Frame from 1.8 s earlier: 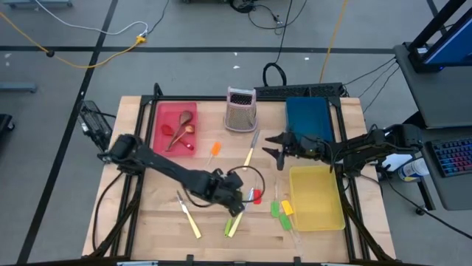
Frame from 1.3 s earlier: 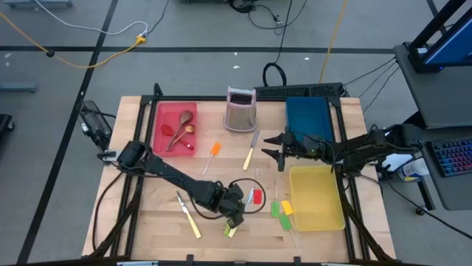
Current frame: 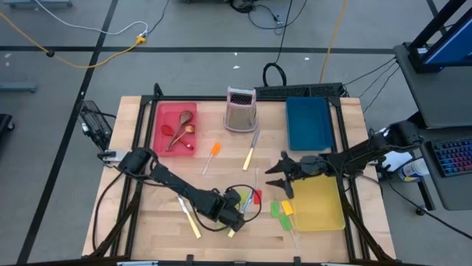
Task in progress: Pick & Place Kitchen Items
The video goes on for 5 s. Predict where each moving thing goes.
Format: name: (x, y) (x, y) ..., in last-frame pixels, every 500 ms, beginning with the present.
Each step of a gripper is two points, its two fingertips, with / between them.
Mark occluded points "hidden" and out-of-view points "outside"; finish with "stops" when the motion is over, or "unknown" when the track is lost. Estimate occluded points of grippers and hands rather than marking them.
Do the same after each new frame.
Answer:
green spoon: (235, 210) (232, 206) (232, 202) (223, 196) (213, 186) (212, 184) (211, 185) (210, 186) (206, 184) (210, 184) (212, 184)
robot's left gripper: (230, 206)/(233, 210) (226, 198)/(228, 202) (226, 195)/(227, 196) (215, 187)/(215, 187) (212, 182)/(213, 184) (200, 180)/(207, 185) (207, 187)/(207, 187) (208, 185)/(208, 185) (193, 162)/(193, 162) (203, 183)/(208, 186) (207, 184)/(212, 187)
robot's right gripper: (265, 183)/(264, 174) (267, 187)/(266, 178) (263, 173)/(264, 163) (262, 167)/(264, 158) stops

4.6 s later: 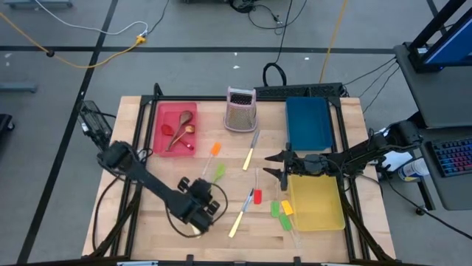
green spoon: (212, 185) (212, 184) (210, 180) (195, 155) (183, 136) (179, 134) stops
robot's left gripper: (204, 185)/(210, 189) (208, 184)/(212, 186) (208, 183)/(209, 184) (189, 152)/(190, 153) (177, 134)/(178, 135) (174, 129)/(177, 130) (178, 128)/(182, 130) (182, 127)/(188, 130) (194, 140)/(198, 144) (192, 153)/(196, 159) (185, 155)/(189, 160)

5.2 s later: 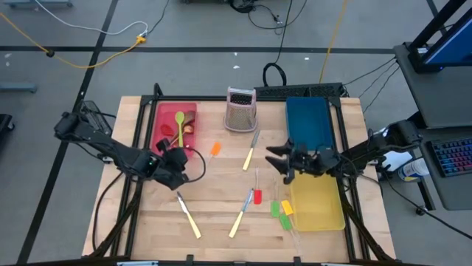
cream-handled knife: (251, 150) (251, 150) (251, 150) (251, 151) (257, 149) (264, 147) (275, 137) (288, 125) (294, 121) (295, 124) (297, 126)
robot's left gripper: (185, 154)/(188, 159) (184, 150)/(187, 155) (183, 152)/(186, 157) (186, 154)/(189, 159) (192, 157)/(195, 162) (192, 160)/(195, 166) stops
robot's right gripper: (266, 156)/(266, 148) (237, 141)/(244, 136) (244, 151)/(252, 149) (244, 152)/(251, 151) (251, 153)/(256, 152) (269, 151)/(271, 151) (267, 150)/(269, 149) (279, 132)/(281, 131) (299, 121)/(301, 120) (300, 126)/(303, 125) (297, 122)/(302, 121)

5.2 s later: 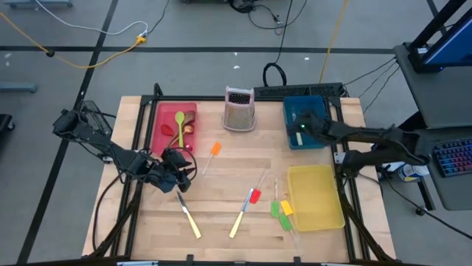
cream-handled knife: (241, 213) (241, 213) (241, 213) (241, 213) (241, 213) (243, 213) (245, 210) (246, 206) (238, 195) (242, 165) (277, 128)
robot's right gripper: (296, 118)/(301, 116) (269, 138)/(271, 134) (254, 170)/(253, 164) (244, 199)/(243, 192) (236, 226)/(232, 218) (239, 228)/(236, 221) (244, 226)/(240, 220) (241, 214)/(240, 212) (232, 200)/(230, 197) (229, 174)/(229, 172) (273, 122)/(275, 121)

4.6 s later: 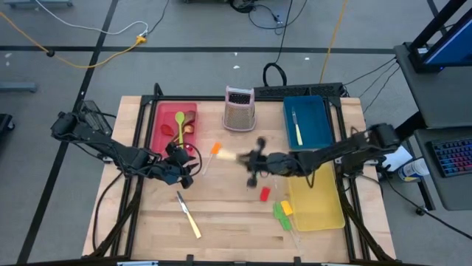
cream-handled knife: (243, 159) (282, 126) (301, 119) (310, 121) (313, 123) (315, 124) stops
robot's left gripper: (196, 158)/(199, 164) (196, 158)/(199, 164) (196, 158)/(199, 164) (196, 158)/(199, 164) (196, 158)/(199, 164) (196, 158)/(199, 164) (195, 179)/(195, 186) (195, 193)/(192, 199) (198, 194)/(195, 200) (195, 212)/(190, 218) (194, 217)/(189, 224)
robot's right gripper: (236, 158)/(236, 155) (279, 116)/(281, 115) (296, 112)/(298, 111) (304, 114)/(307, 114) (305, 117)/(309, 116) (294, 115)/(298, 114) (267, 140)/(269, 136) (255, 160)/(256, 155) (255, 147)/(256, 142) (255, 167)/(255, 159) (256, 175)/(255, 165)

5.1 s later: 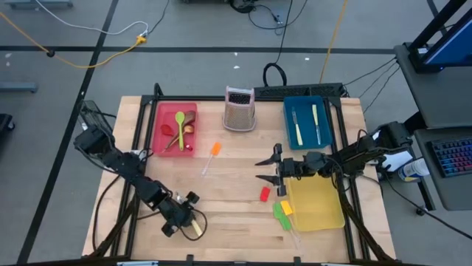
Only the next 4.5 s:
cream-handled knife: (189, 214) (204, 198) (222, 172) (230, 165) (232, 162) (233, 161) (235, 162) (250, 154) (282, 135) (308, 127)
robot's left gripper: (194, 217)/(190, 222) (207, 207)/(206, 208) (234, 172)/(233, 174) (241, 167)/(240, 169) (243, 162)/(242, 165) (243, 160)/(243, 163) (243, 160)/(243, 164) (242, 161)/(242, 169) (240, 165)/(240, 173) (239, 166)/(238, 174)
robot's right gripper: (256, 175)/(255, 165) (251, 176)/(251, 167) (249, 173)/(250, 164) (249, 171)/(249, 162) (248, 166)/(249, 157) (248, 164)/(248, 160) (249, 167)/(249, 163) (256, 162)/(256, 158) (292, 141)/(294, 137) (311, 128)/(315, 126)

